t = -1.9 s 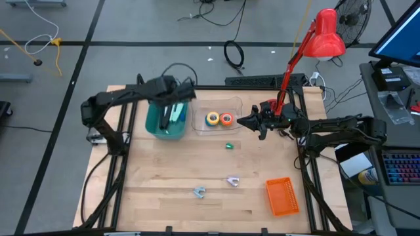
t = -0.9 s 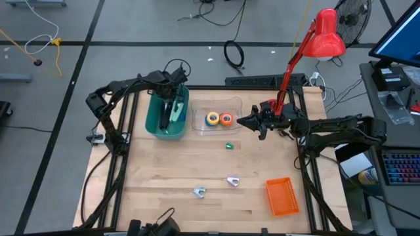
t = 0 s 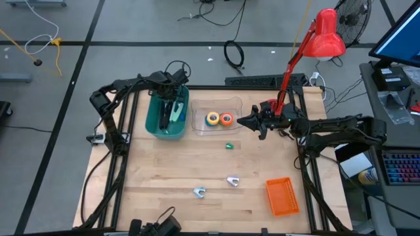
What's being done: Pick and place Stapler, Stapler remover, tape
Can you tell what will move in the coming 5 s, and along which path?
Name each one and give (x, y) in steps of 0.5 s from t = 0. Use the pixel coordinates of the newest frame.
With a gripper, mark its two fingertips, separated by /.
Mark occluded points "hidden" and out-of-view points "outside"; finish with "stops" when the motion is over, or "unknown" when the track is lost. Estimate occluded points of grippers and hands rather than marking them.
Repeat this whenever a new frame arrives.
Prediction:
robot's left gripper: (166, 97)/(169, 98) (165, 97)/(170, 98) (164, 98)/(172, 99) (165, 91)/(173, 92) (172, 98)/(179, 101) (164, 112)/(170, 116) (159, 118)/(164, 124) (167, 115)/(173, 121) (163, 114)/(168, 119) (158, 113)/(162, 118) (158, 115)/(162, 120)
robot's right gripper: (237, 120)/(237, 120) (237, 120)/(237, 120) (237, 120)/(237, 120) (237, 126)/(237, 125) (237, 153)/(237, 152) (239, 156)/(239, 156) (236, 158)/(236, 153) (232, 153)/(234, 146) (230, 151)/(232, 144) (227, 152)/(229, 145) (229, 154)/(231, 148)

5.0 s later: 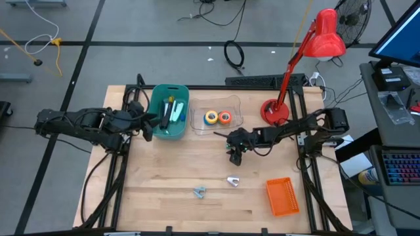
small green stapler: (229, 146) (232, 154) (234, 159) (234, 160) (234, 160) (233, 160) (233, 159) (221, 151) (206, 137) (205, 132) (205, 132)
robot's left gripper: (158, 115)/(162, 120) (158, 115)/(162, 120) (158, 115)/(162, 120) (159, 115)/(163, 119) (160, 114)/(163, 119) (160, 114)/(163, 119) (160, 114)/(163, 119) (164, 124)/(167, 129) (190, 131)/(191, 138) (202, 126)/(203, 134) (203, 128)/(203, 136)
robot's right gripper: (229, 154)/(231, 148) (231, 165)/(232, 160) (236, 162)/(237, 156) (236, 162)/(236, 154) (235, 166)/(235, 157) (235, 164)/(235, 158) (235, 162)/(235, 160) (224, 157)/(224, 155) (206, 135)/(206, 133) stops

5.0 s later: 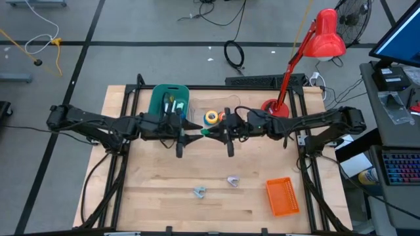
small green stapler: (205, 132) (203, 132) (202, 132) (202, 131) (202, 130) (202, 129) (186, 119) (172, 113) hidden hidden hidden
robot's left gripper: (203, 128)/(203, 136) (203, 129)/(203, 137) (203, 128)/(203, 136) (204, 128)/(204, 134) (204, 129)/(204, 132) (203, 127)/(203, 130) (180, 109)/(182, 110) (166, 112)/(168, 113) (165, 119)/(167, 120) (165, 123)/(166, 125) (165, 128)/(166, 130)
robot's right gripper: (205, 134)/(205, 132) (203, 136)/(203, 134) (203, 134)/(203, 133) (203, 134)/(203, 132) (203, 134)/(203, 132) (204, 135)/(204, 130) (208, 137)/(209, 131) (208, 134)/(209, 128) (208, 131)/(209, 125) stops

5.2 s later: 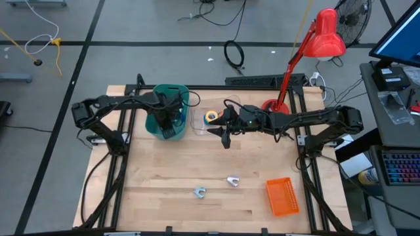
lavender staple remover: (233, 181) (233, 181) (233, 181) (233, 181) (233, 181) (233, 181) (233, 181) (233, 181) (234, 181) (235, 180) (240, 175)
robot's left gripper: (166, 129)/(167, 131) (166, 127)/(169, 133) (167, 118)/(170, 124) (175, 109)/(178, 116) (177, 129)/(179, 137) (171, 133)/(172, 141) (170, 135)/(171, 144) stops
robot's right gripper: (207, 130)/(209, 124) (207, 130)/(209, 124) (208, 134)/(208, 128) (224, 160)/(222, 154) (240, 178)/(240, 171) (239, 181)/(238, 175) (237, 180)/(236, 173) (235, 180)/(235, 175) (236, 178)/(235, 176) (237, 177)/(237, 177) (235, 171)/(235, 171)

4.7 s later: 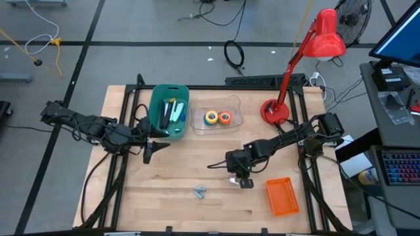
lavender staple remover: (235, 180) (244, 171) (271, 189) hidden hidden hidden (278, 192) stops
robot's left gripper: (169, 136)/(170, 144) (169, 136)/(170, 144) (169, 136)/(170, 144) (169, 135)/(170, 144) (169, 136)/(171, 144) (169, 136)/(170, 144) (171, 141)/(172, 149) (183, 164)/(183, 172) (193, 168)/(194, 176) (199, 179)/(200, 188) (203, 181)/(202, 190)
robot's right gripper: (237, 177)/(237, 177) (240, 166)/(240, 165) (278, 187)/(278, 187) (281, 191)/(281, 191) (281, 190)/(281, 190) (279, 202)/(280, 200) (256, 167)/(256, 167) (258, 148)/(258, 148) (269, 157)/(269, 157) stops

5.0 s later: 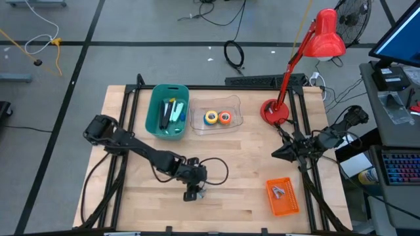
light blue staple remover: (199, 192) (199, 192) hidden hidden hidden (188, 196) hidden hidden hidden hidden hidden
robot's left gripper: (203, 181)/(202, 190) (203, 180)/(202, 189) (204, 182)/(202, 190) (204, 185)/(204, 190) (203, 181)/(203, 185) (190, 183)/(190, 187) (189, 183)/(190, 187) (188, 184)/(190, 188) (188, 180)/(191, 188) (186, 183)/(189, 190) (187, 185)/(190, 193)

